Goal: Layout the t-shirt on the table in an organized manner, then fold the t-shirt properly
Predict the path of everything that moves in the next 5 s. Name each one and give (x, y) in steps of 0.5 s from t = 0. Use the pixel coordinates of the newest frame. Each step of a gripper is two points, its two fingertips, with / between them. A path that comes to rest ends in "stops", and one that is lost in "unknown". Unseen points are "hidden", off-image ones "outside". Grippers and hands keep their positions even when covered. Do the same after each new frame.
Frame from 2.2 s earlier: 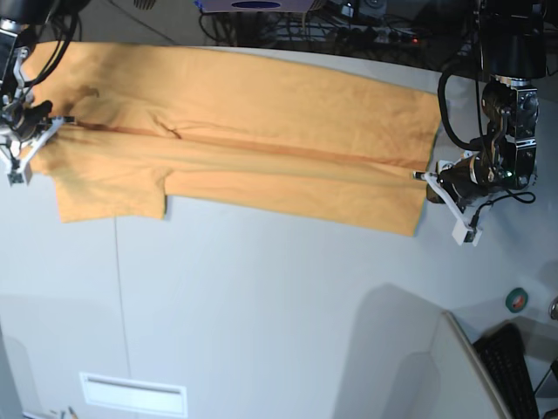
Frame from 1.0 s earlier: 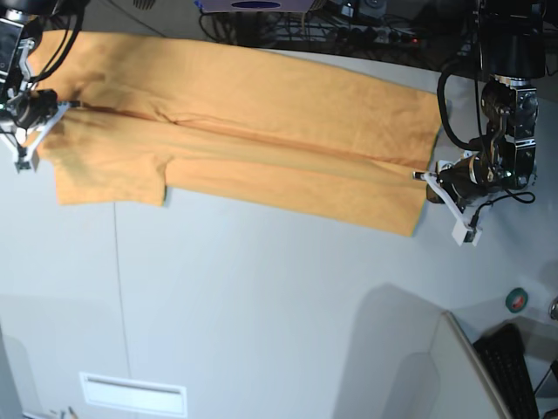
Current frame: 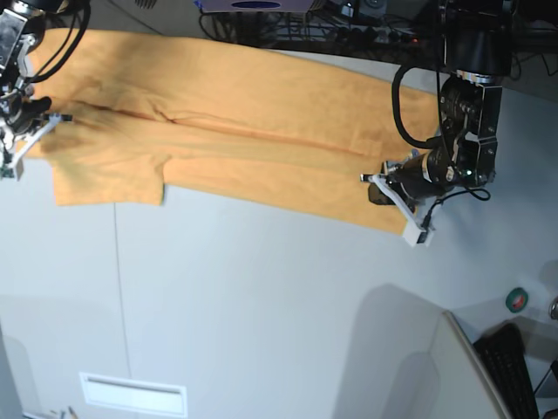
orange t-shirt: (227, 129) (229, 155) (231, 171) (234, 175) stops
robot's left gripper: (372, 200)/(372, 199) (359, 198)/(359, 198) (384, 230)/(383, 230) (416, 237)/(416, 237) (474, 191)/(473, 191) (485, 178)/(485, 178) (483, 171)/(483, 171) (483, 173)/(483, 173) (484, 174)/(484, 174) (485, 182)/(485, 182) (480, 182)/(480, 182)
robot's right gripper: (36, 142)/(36, 142) (58, 171)/(58, 171) (69, 203)/(69, 203) (53, 236)/(53, 236) (99, 275)/(65, 267) (93, 266)/(60, 255) (83, 258)/(72, 254) (71, 265)/(70, 265) (67, 242)/(67, 242) (84, 176)/(83, 176) (80, 163)/(80, 163)

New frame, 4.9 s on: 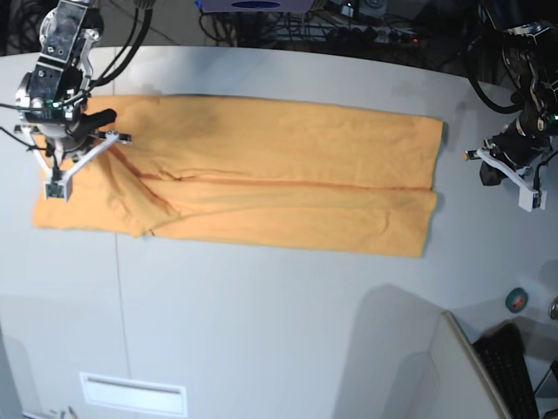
robot's left gripper: (485, 182)/(485, 182) (464, 186)/(464, 186) (420, 189)/(420, 189) (394, 180)/(394, 180) (392, 194)/(391, 194) (432, 223)/(432, 223) (477, 212)/(441, 223) (442, 218)/(411, 226) (424, 219)/(400, 222) (424, 218)/(400, 223) (411, 214)/(409, 214)
robot's right gripper: (80, 164)/(79, 164) (98, 162)/(87, 160) (88, 189)/(88, 189) (92, 180)/(92, 180) (84, 167)/(84, 167) (54, 190)/(54, 190) (61, 197)/(61, 197) (61, 196)/(61, 196) stops

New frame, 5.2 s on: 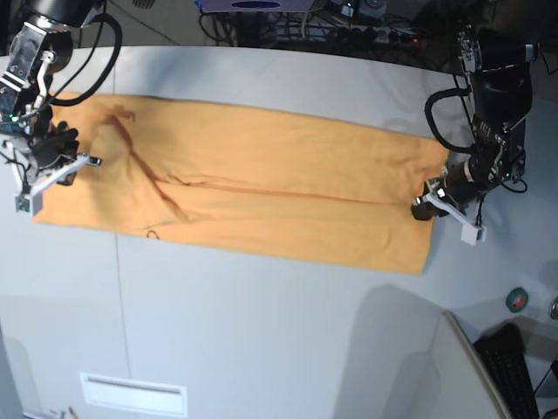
orange t-shirt: (236, 181) (231, 180) (226, 180) (221, 180) stops
robot's left gripper: (419, 217)/(417, 218) (455, 231)/(452, 231) (358, 207)/(355, 206) (305, 207)/(302, 206) (283, 204)/(280, 203) (279, 202)/(277, 200) (280, 202)/(276, 200) (276, 197)/(245, 179) (340, 224)/(340, 224) (318, 223)/(318, 223) (254, 237)/(254, 237)

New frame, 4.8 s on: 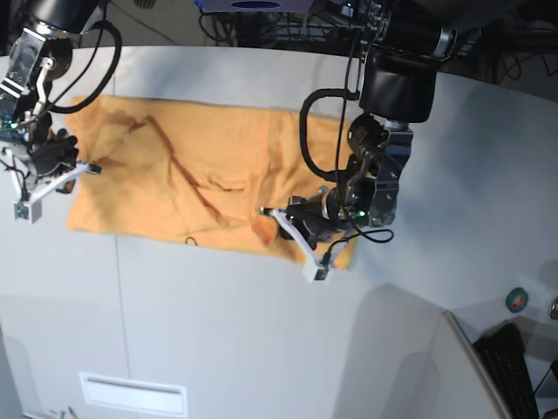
orange t-shirt: (220, 180) (220, 180) (220, 180) (220, 180) (220, 180) (220, 180) (220, 180) (209, 179) (200, 186) (197, 198) (218, 200)
robot's left gripper: (283, 232)/(283, 232) (281, 231)/(281, 231) (439, 186)/(439, 186) (420, 192)/(420, 192) (385, 196)/(385, 196) (363, 196)/(363, 196) (363, 197)/(363, 197) (347, 194)/(347, 194) (322, 200)/(322, 200) (286, 208)/(286, 208) (284, 207)/(284, 207)
robot's right gripper: (65, 195)/(65, 195) (66, 194)/(66, 194) (104, 205)/(78, 192) (78, 189)/(63, 170) (101, 184)/(84, 169) (109, 181)/(93, 166) (110, 178)/(101, 169) (106, 171)/(104, 169) (75, 194)/(72, 193) (119, 227)/(116, 226) (188, 239)/(184, 239)

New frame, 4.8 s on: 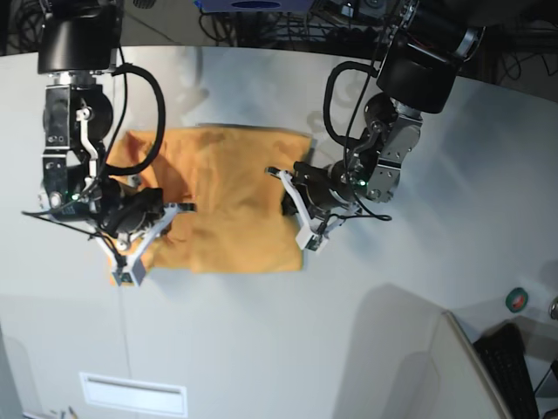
orange t-shirt: (212, 200) (227, 201) (234, 201) (237, 201) (237, 200) (238, 200) (241, 199) (245, 197) stops
robot's left gripper: (284, 207)/(284, 207) (287, 207)/(287, 207) (292, 207)/(292, 207) (295, 208)/(295, 208) (347, 210)/(347, 210) (384, 185)/(384, 185) (311, 203)/(311, 203) (302, 204)/(302, 204) (305, 203)/(305, 203) (411, 215)/(411, 215) (493, 166)/(493, 166)
robot's right gripper: (165, 233)/(162, 233) (214, 238)/(211, 238) (257, 226)/(254, 226) (262, 232)/(259, 232) (264, 229)/(260, 229) (264, 228)/(261, 228) (265, 219)/(262, 219) (273, 210)/(270, 210) (279, 218)/(275, 218) (295, 215)/(259, 216) (315, 207)/(271, 209)

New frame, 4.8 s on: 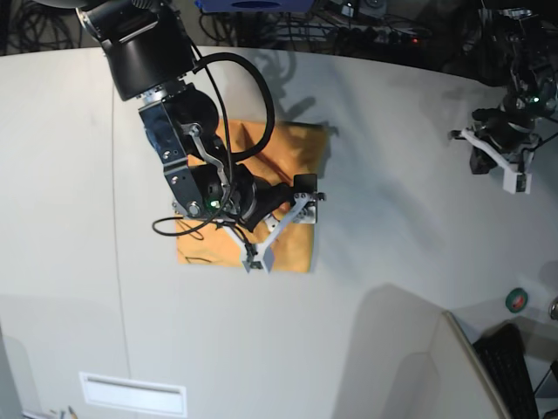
robot's left gripper: (473, 172)/(473, 172) (490, 167)/(490, 167) (489, 164)/(489, 164) (487, 167)/(487, 167) (487, 169)/(487, 169) (489, 169)/(489, 169) (512, 161)/(512, 161) stops
robot's right gripper: (307, 216)/(263, 215) (352, 215)/(307, 226) (233, 255)/(233, 255) (209, 212)/(209, 212) (268, 178)/(268, 178) (301, 179)/(301, 179) (224, 222)/(224, 222) (281, 264)/(280, 264) (274, 252)/(274, 252) (264, 227)/(264, 227) (282, 275)/(282, 275)

